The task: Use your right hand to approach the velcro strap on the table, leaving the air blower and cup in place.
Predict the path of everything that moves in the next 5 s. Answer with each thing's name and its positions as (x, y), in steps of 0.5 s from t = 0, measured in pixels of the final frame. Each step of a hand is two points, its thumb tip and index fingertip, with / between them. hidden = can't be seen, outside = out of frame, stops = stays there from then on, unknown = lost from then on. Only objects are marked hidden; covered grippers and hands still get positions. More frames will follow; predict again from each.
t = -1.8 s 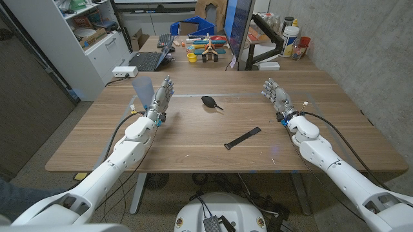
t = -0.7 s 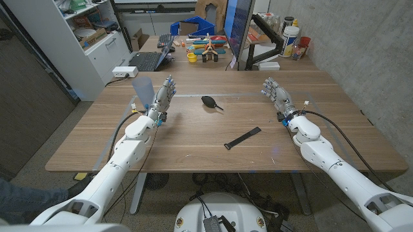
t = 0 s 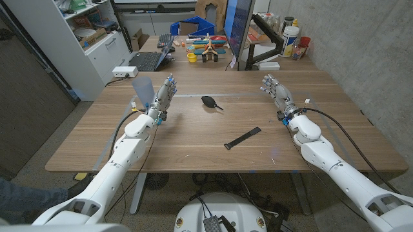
left robot hand: (168, 81)/(171, 74) (169, 79)/(172, 73) (170, 79)/(173, 73) (171, 79)/(173, 73) (172, 79)/(174, 73) (173, 79)/(175, 72) (174, 78)/(176, 72) stops
right robot hand: (272, 84)/(269, 75) (271, 82)/(269, 73) (271, 81)/(268, 72) (271, 79)/(268, 71) (270, 78)/(267, 70) (267, 76)/(264, 67) (264, 74)/(260, 65) (261, 73)/(256, 64) (258, 73)/(253, 65) (254, 75)/(251, 67) (252, 76)/(249, 67)

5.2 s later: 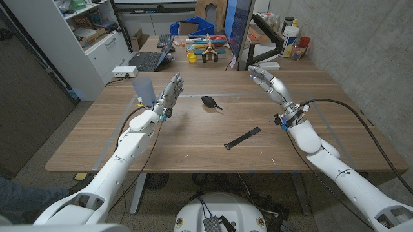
right robot hand: (251, 76)/(249, 66) (248, 80)/(246, 68) (245, 85)/(242, 70) (241, 89)/(239, 72) (239, 92)/(237, 75) (237, 96)/(235, 79) (236, 100)/(233, 82) (234, 104)/(232, 86) (233, 107)/(230, 89) (230, 110)/(227, 93) (228, 115)/(225, 98)

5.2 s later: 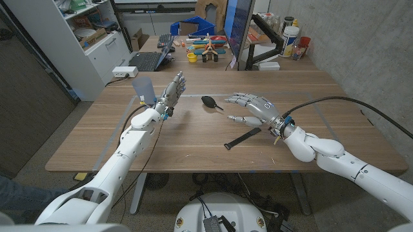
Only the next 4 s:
right robot hand: (228, 117)/(225, 100) (227, 119)/(224, 103) (226, 122)/(223, 106) (226, 125)/(222, 110) (225, 127)/(222, 112) (225, 129)/(222, 115) (225, 132)/(222, 118) (225, 134)/(222, 121) (225, 136)/(222, 124)

